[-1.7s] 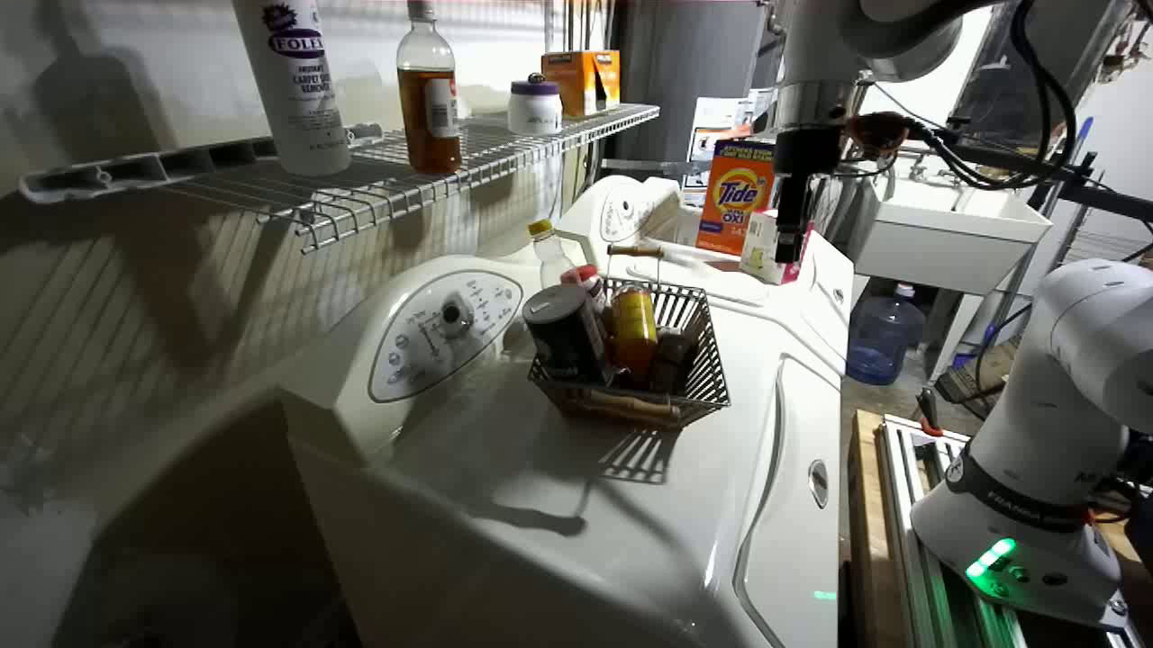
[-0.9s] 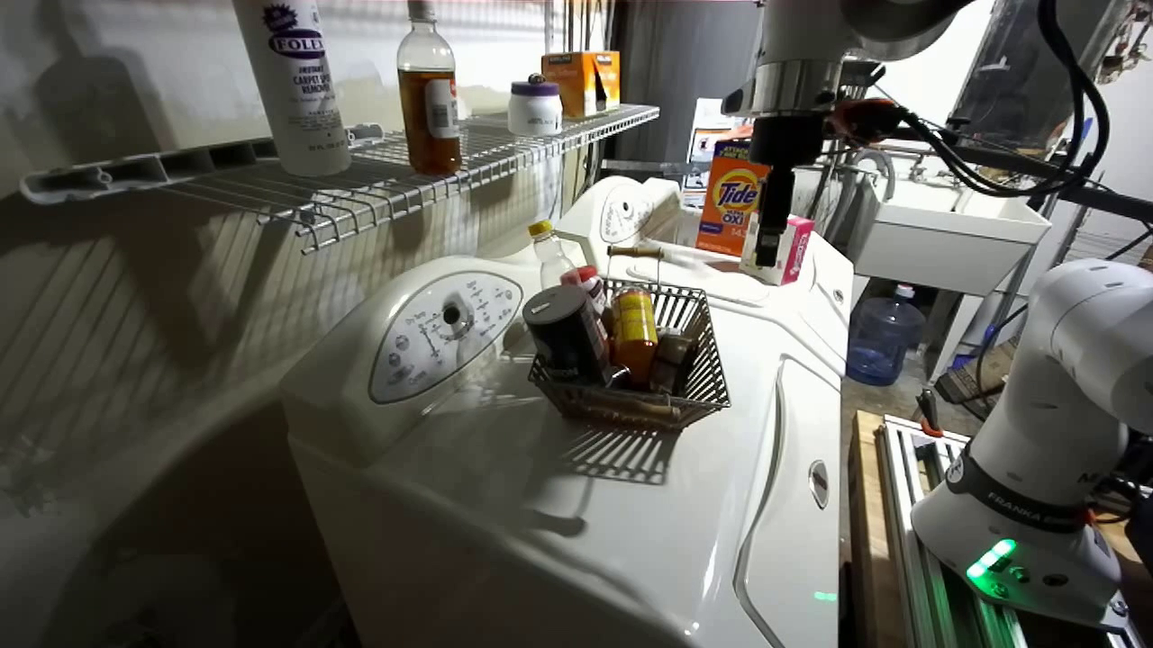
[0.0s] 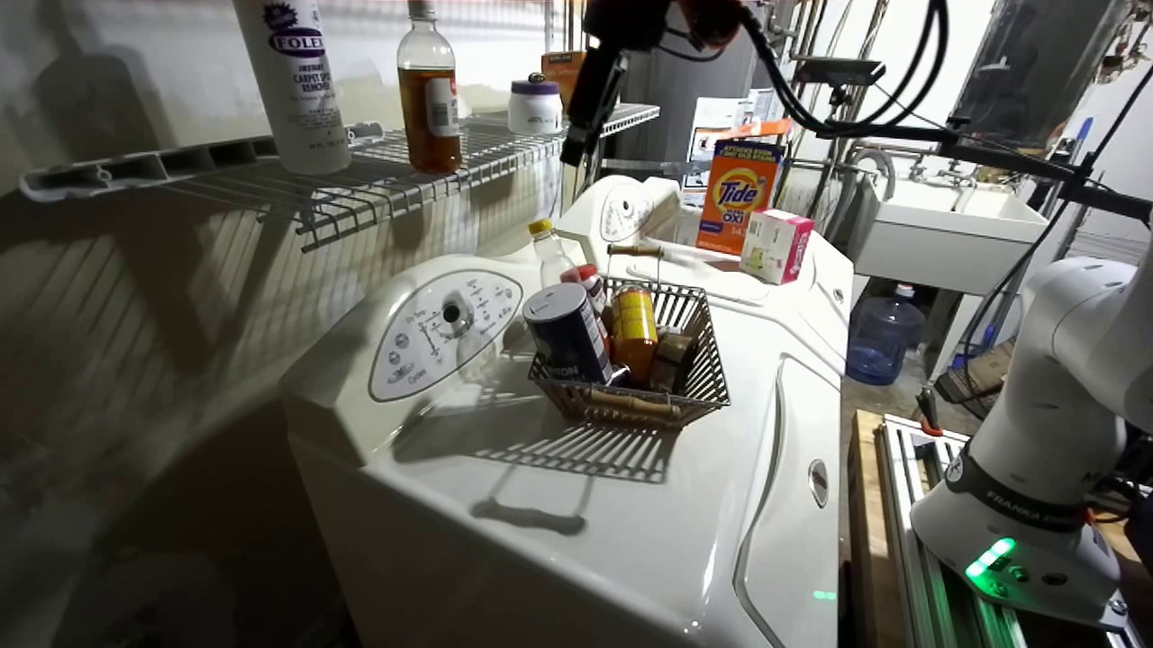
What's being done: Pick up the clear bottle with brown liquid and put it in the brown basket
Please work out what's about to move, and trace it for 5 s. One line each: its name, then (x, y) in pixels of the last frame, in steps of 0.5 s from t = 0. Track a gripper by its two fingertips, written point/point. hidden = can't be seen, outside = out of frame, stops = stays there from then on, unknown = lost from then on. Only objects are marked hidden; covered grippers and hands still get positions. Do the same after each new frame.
gripper: (586, 152)/(572, 164) (543, 146)/(522, 155) (505, 128)/(472, 130) (478, 118)/(439, 114) (462, 110)/(421, 108) (465, 103)/(424, 101) (454, 111)/(411, 107) (441, 109)/(394, 101) (427, 105)/(393, 99) stops

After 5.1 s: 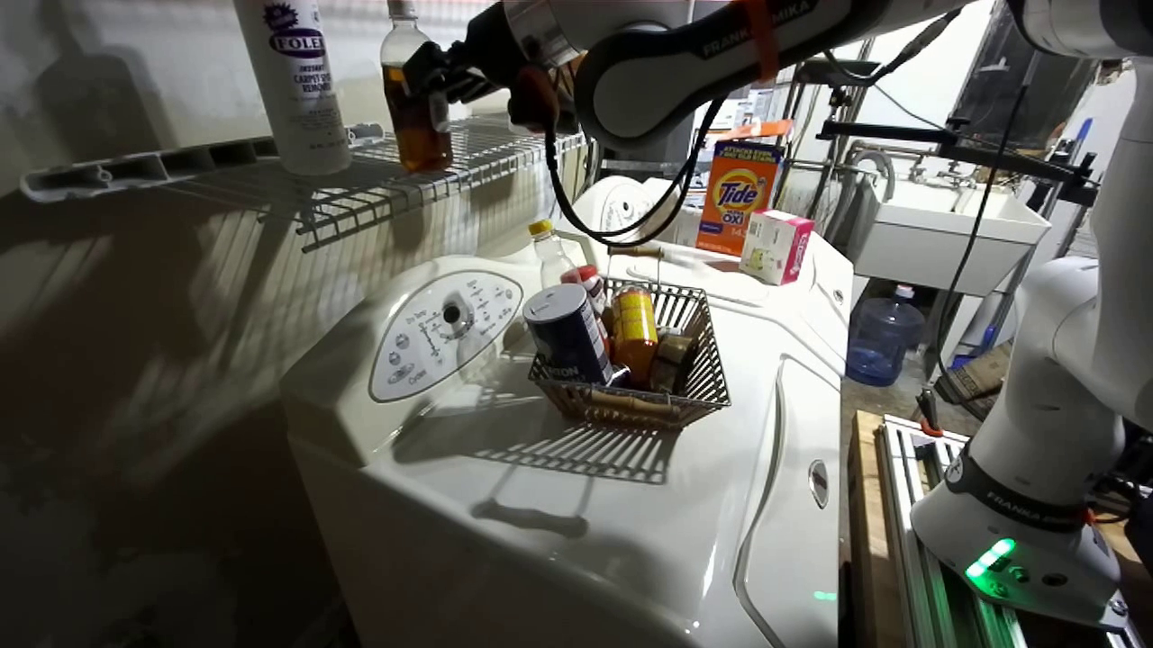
clear bottle with brown liquid: (416, 94) (437, 90) (481, 94) (539, 126) (591, 161) (608, 209) (623, 254) (622, 286) (622, 315) (623, 329) (622, 335)
gripper: (419, 104)/(395, 99) (440, 98)/(417, 93) (483, 102)/(462, 95) (545, 131)/(528, 127) (594, 175)/(579, 173) (615, 229)/(601, 231) (625, 261)/(609, 263) (625, 292)/(607, 293) (625, 318)/(606, 320) (631, 326)/(605, 330) (634, 295)/(595, 298)

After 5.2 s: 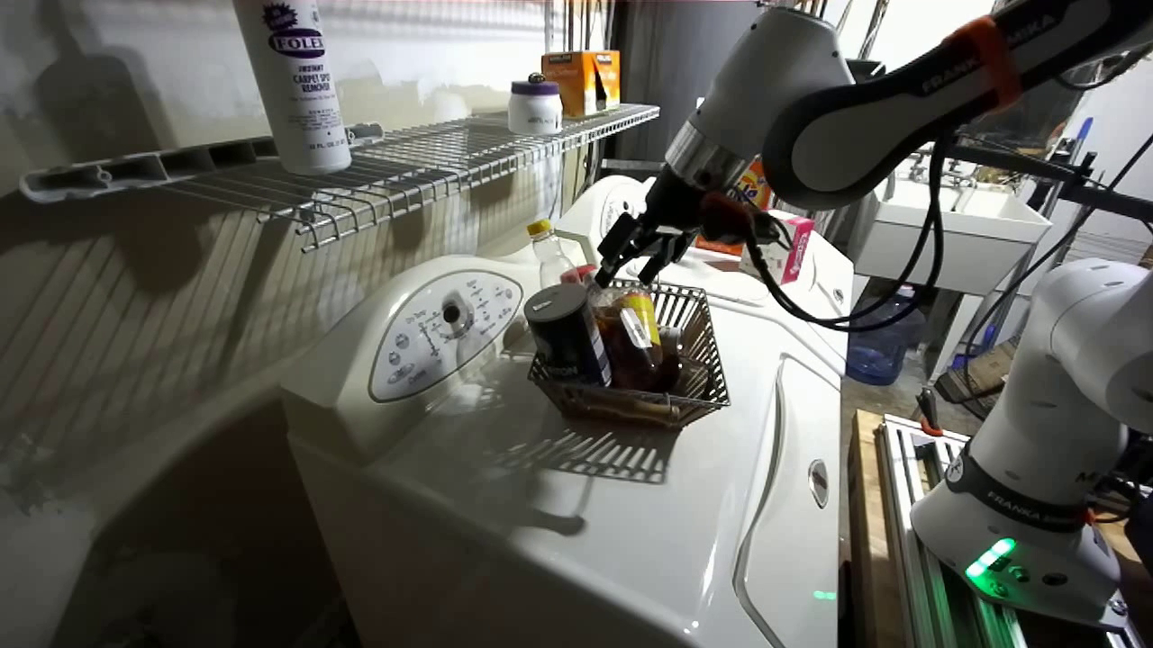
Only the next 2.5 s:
gripper: (640, 282)/(601, 285) (659, 236)/(620, 242) (685, 218)/(645, 225) (701, 211)/(661, 221) stops

